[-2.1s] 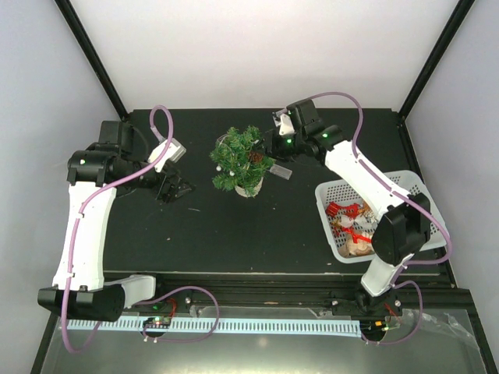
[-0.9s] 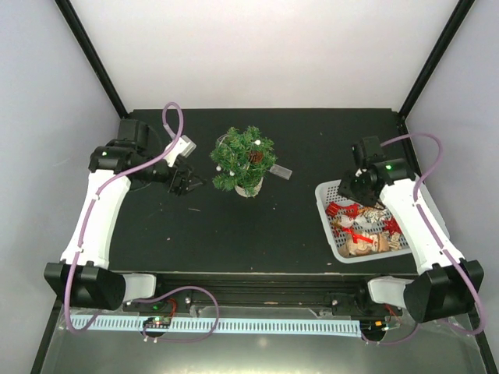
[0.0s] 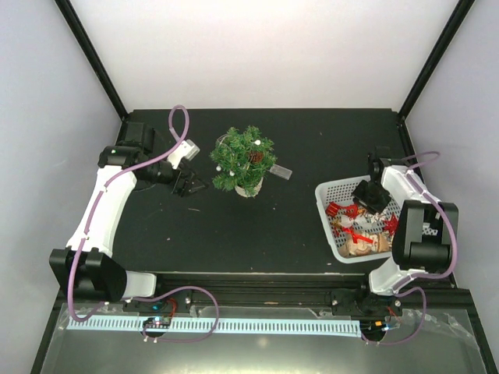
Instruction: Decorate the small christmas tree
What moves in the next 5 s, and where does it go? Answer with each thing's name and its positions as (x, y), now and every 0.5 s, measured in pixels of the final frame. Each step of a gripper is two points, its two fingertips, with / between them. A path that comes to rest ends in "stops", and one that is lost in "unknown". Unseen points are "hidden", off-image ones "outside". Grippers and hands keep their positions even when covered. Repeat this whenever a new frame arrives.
orange ribbon bow: (365, 206) (365, 206) (365, 203) (358, 188) (307, 175) (239, 165) (239, 228) (240, 235) stops
robot's left gripper: (197, 174)/(208, 186) (196, 175)/(207, 187) (194, 175)/(206, 187) (193, 174)/(205, 186) (186, 169)/(199, 180) (178, 167)/(192, 176) (177, 168)/(190, 177) (208, 205)/(214, 217) (220, 226)/(227, 240) (232, 229)/(237, 241) (236, 229)/(239, 236)
robot's right gripper: (359, 206)/(367, 211) (361, 206)/(367, 210) (363, 207)/(366, 208) (370, 200)/(372, 201) (327, 153)/(330, 154) (242, 154)/(246, 153) (231, 173)/(235, 172) (286, 168)/(292, 167) (302, 182)/(309, 183) (308, 187)/(315, 188) (313, 191)/(320, 192)

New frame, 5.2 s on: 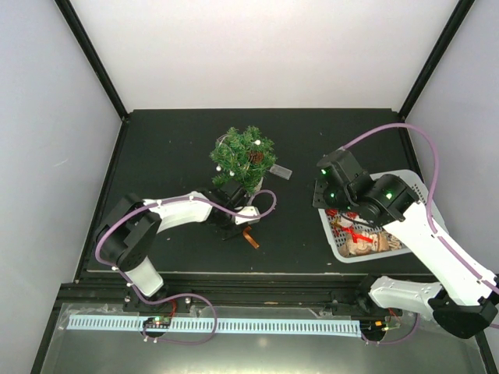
orange ribbon bow: (242, 235) (243, 232) (243, 232) (243, 232) (243, 233) (243, 232) (235, 224) (208, 197) (212, 179) (220, 170) (222, 167)
robot's left gripper: (236, 229)/(238, 233) (235, 230)/(235, 230) (232, 221)/(234, 227) (234, 231)/(235, 236) (240, 226)/(241, 231) (240, 230)/(240, 231) (235, 221)/(235, 221) (202, 195)/(202, 195) (211, 177)/(211, 177) (217, 158)/(217, 158) (218, 158)/(218, 158)

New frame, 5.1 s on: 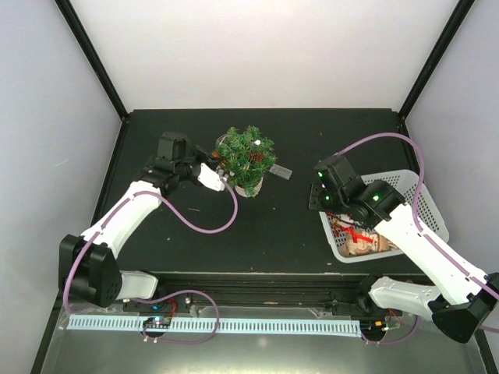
orange ribbon bow: (223, 166) (225, 167) (226, 166) (224, 159) (225, 148) (238, 142) (236, 142) (234, 142) stops
robot's left gripper: (219, 161)/(219, 161) (220, 170)/(219, 170) (225, 165)/(224, 167) (220, 158)/(220, 159) (221, 144)/(221, 145) (235, 139)/(235, 140) (237, 139)/(236, 143) (236, 146)/(235, 150) (235, 148)/(234, 152) (229, 151)/(227, 155) (217, 114)/(219, 121)

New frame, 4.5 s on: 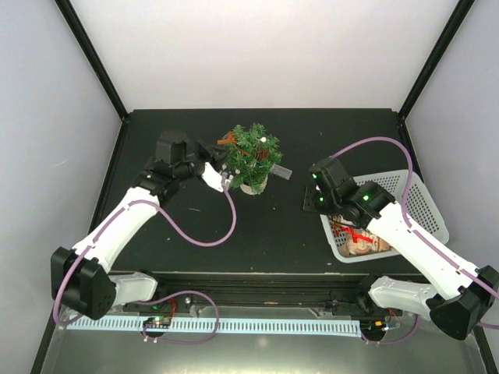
robot's left gripper: (228, 151)/(227, 155) (216, 111)/(218, 118) (219, 133)/(221, 138) (224, 132)/(226, 136) (234, 136)/(236, 141) (238, 142)/(240, 147) (235, 140)/(238, 145) (225, 134)/(228, 140) (194, 131)/(203, 143) (193, 153)/(206, 169) (191, 142)/(207, 158)
robot's right gripper: (302, 199)/(308, 200) (301, 197)/(308, 198) (301, 194)/(307, 195) (299, 195)/(306, 197) (298, 196)/(305, 197) (298, 197)/(304, 198) (298, 196)/(304, 197) (304, 194)/(311, 196) (340, 194)/(353, 199) (350, 206)/(367, 216) (346, 205)/(362, 215)

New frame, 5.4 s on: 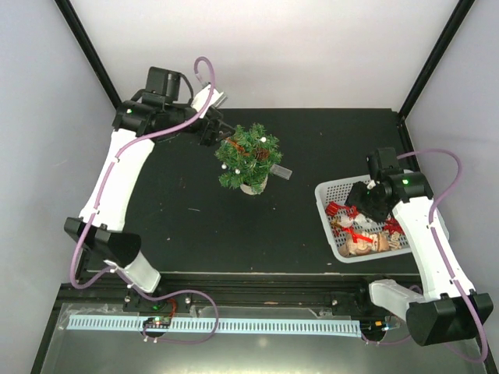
small potted christmas tree: (249, 158) (249, 158) (249, 158) (249, 158) (249, 158) (247, 157) (243, 160) (241, 167) (238, 175) (235, 184) (231, 183)
orange ribbon bow: (234, 143) (234, 143) (234, 143) (234, 143) (234, 143) (235, 142) (233, 144) (228, 148) (225, 163) (223, 178) (219, 172)
clear battery box: (281, 171) (281, 171) (281, 171) (281, 171) (281, 171) (274, 172) (268, 173) stops
robot's left gripper: (221, 118)/(233, 131) (230, 114)/(241, 125) (233, 114)/(243, 124) (235, 120)/(244, 129) (240, 126)/(244, 130) (244, 124)/(244, 124) (246, 125)/(246, 125) (239, 133)/(239, 133) (237, 155)/(237, 155) (237, 157)/(236, 159) (237, 153)/(235, 161)
robot's right gripper: (348, 202)/(365, 212) (350, 199)/(367, 209) (357, 198)/(369, 209) (357, 198)/(369, 208) (356, 197)/(368, 207) (355, 202)/(367, 213) (353, 204)/(366, 214) (353, 208)/(365, 218) (352, 212)/(364, 222) (351, 213)/(364, 223) (354, 205)/(367, 216)

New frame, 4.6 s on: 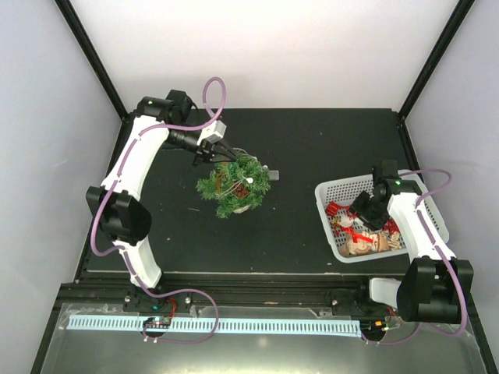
orange ribbon bow: (222, 180) (218, 171) (213, 167) (211, 165) (209, 163) stops
small gold ornament: hidden hidden hidden hidden (378, 207) (377, 207) (376, 204) (375, 199) (342, 177) (285, 163) (230, 163)
robot's left gripper: (237, 156)/(236, 160) (236, 152)/(234, 161) (234, 141)/(228, 168) (227, 127)/(224, 154) (218, 112)/(220, 142) (218, 112)/(220, 141) (218, 110)/(220, 138) (217, 108)/(221, 134) (215, 109)/(222, 132) (206, 113)/(220, 129) (171, 112)/(190, 121)
robot's right gripper: (351, 213)/(364, 223) (354, 203)/(367, 214) (358, 202)/(371, 213) (371, 206)/(383, 215) (376, 201)/(386, 210) (375, 208)/(382, 215) (376, 209)/(378, 211) (380, 207)/(382, 209) (358, 192)/(362, 195) (289, 164)/(293, 164) (229, 179)/(233, 177)

